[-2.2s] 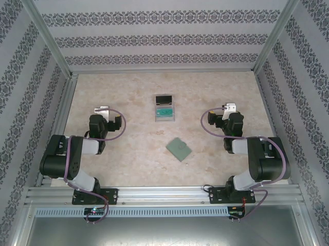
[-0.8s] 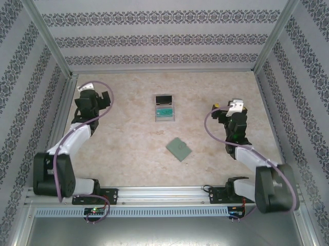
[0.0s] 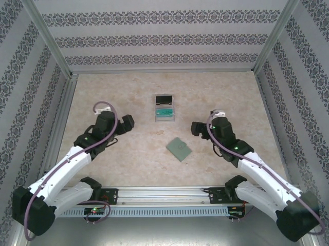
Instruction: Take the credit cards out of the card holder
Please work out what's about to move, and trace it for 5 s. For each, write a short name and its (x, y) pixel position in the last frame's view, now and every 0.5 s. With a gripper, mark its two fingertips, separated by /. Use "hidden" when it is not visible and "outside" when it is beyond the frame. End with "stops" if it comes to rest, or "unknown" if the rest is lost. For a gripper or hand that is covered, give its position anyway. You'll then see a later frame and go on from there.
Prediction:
green card holder: (179, 149) (179, 149) (168, 146) (167, 146) (167, 146) (167, 146) (167, 145) (168, 145) (165, 145) (163, 146) (162, 146)
robot's left gripper: (112, 125)/(129, 118) (120, 135)/(138, 132) (121, 137)/(139, 135) (120, 137)/(139, 135) (120, 137)/(139, 136) (122, 139)/(140, 137) (126, 141)/(144, 140) (127, 141)/(145, 140) (128, 142)/(146, 141) (148, 144)/(148, 144) (156, 146)/(156, 146)
robot's right gripper: (196, 122)/(214, 123) (178, 146)/(195, 144) (159, 153)/(176, 149) (165, 145)/(173, 142) (165, 146)/(172, 143) (167, 144)/(168, 144) (166, 142)/(172, 140) (166, 143)/(172, 140) (168, 140)/(168, 140) (165, 142)/(166, 141) (163, 143)/(163, 143)

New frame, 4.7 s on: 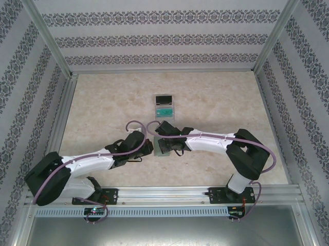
robot's left gripper: (153, 145)/(153, 145) (157, 147)/(157, 147) (156, 148)/(157, 147) (156, 143)/(156, 143) (164, 145)/(164, 145) (168, 143)/(168, 143) (165, 143)/(166, 143) (142, 142)/(149, 138) (129, 144)/(137, 139) (129, 144)/(137, 140) (134, 146)/(140, 143)
robot's right gripper: (164, 143)/(164, 143) (162, 144)/(163, 144) (167, 140)/(167, 140) (167, 145)/(167, 145) (166, 146)/(166, 146) (169, 140)/(169, 140) (172, 142)/(176, 141) (160, 143)/(166, 141) (160, 146)/(167, 143) (164, 144)/(164, 144) (160, 143)/(160, 143)

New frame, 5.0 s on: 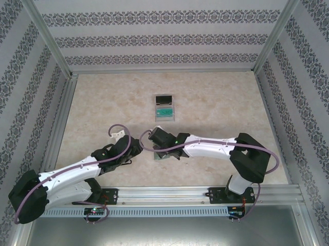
robot's left gripper: (134, 146)/(140, 143) (148, 145)/(148, 145) (154, 146)/(154, 145) (155, 145)/(155, 145) (158, 144)/(158, 144) (159, 143)/(159, 143) (159, 143)/(159, 143) (154, 144)/(154, 144) (136, 142)/(139, 140) (134, 144)/(137, 142) (135, 145)/(139, 143)
robot's right gripper: (160, 143)/(160, 143) (160, 147)/(160, 147) (159, 147)/(159, 147) (161, 146)/(161, 146) (172, 142)/(172, 142) (167, 145)/(171, 143) (161, 144)/(167, 141) (161, 144)/(168, 140) (161, 146)/(168, 142) (161, 145)/(167, 141) (163, 142)/(163, 142)

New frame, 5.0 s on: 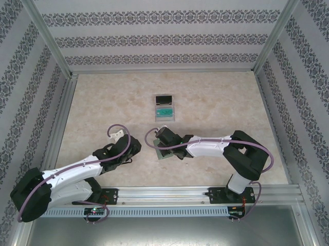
robot's left gripper: (135, 145)/(138, 143) (150, 146)/(150, 146) (160, 146)/(160, 146) (161, 145)/(161, 145) (163, 145)/(163, 145) stops
robot's right gripper: (163, 142)/(163, 142) (164, 144)/(164, 144) (164, 144)/(164, 144) (169, 142)/(169, 142) (179, 143)/(179, 143) (167, 144)/(173, 141) (168, 144)/(174, 141) (168, 144)/(174, 141) (170, 142)/(170, 141) (172, 141)/(172, 141) (183, 142)/(183, 142)

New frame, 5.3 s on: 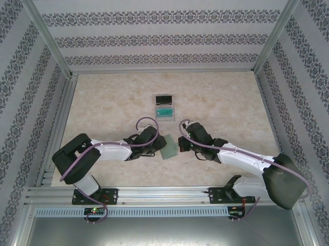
green card holder: (168, 147) (164, 143) (160, 148) (168, 147) (171, 147) stops
black credit card: hidden hidden (157, 150) (162, 148) (164, 147) (164, 147) (164, 147) (163, 147) (163, 147) (164, 147) (167, 147)
robot's left gripper: (161, 143)/(165, 141) (130, 135)/(139, 130) (125, 141)/(134, 136) (133, 142)/(142, 139) (140, 143)/(150, 141) (151, 145)/(154, 145) (159, 145)/(161, 145) (160, 147)/(163, 146) (158, 146)/(162, 146) (160, 147)/(164, 146) (163, 147)/(170, 146)
robot's right gripper: (180, 139)/(180, 139) (160, 133)/(160, 133) (170, 128)/(170, 128) (193, 141)/(195, 141) (183, 135)/(191, 134) (182, 141)/(183, 140) (187, 145)/(188, 145) stops

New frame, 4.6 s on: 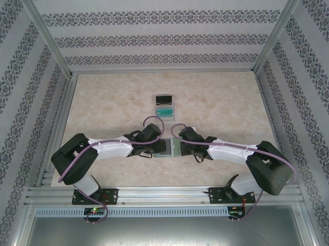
black credit card: (165, 147) (168, 147) (171, 146) (175, 146) stops
robot's left gripper: (161, 147)/(166, 146) (164, 147)/(170, 146) (168, 145)/(174, 144) (175, 145)/(180, 144) (176, 144)/(181, 144) (172, 145)/(172, 145) (171, 147)/(173, 147) (172, 147)/(175, 147) (170, 147)/(174, 146) stops
robot's right gripper: (185, 145)/(186, 145) (186, 145)/(187, 145) (186, 145)/(187, 145) (189, 144)/(189, 144) (192, 141)/(193, 141) (181, 142)/(182, 142) (183, 144)/(184, 144) (183, 145)/(183, 145) stops

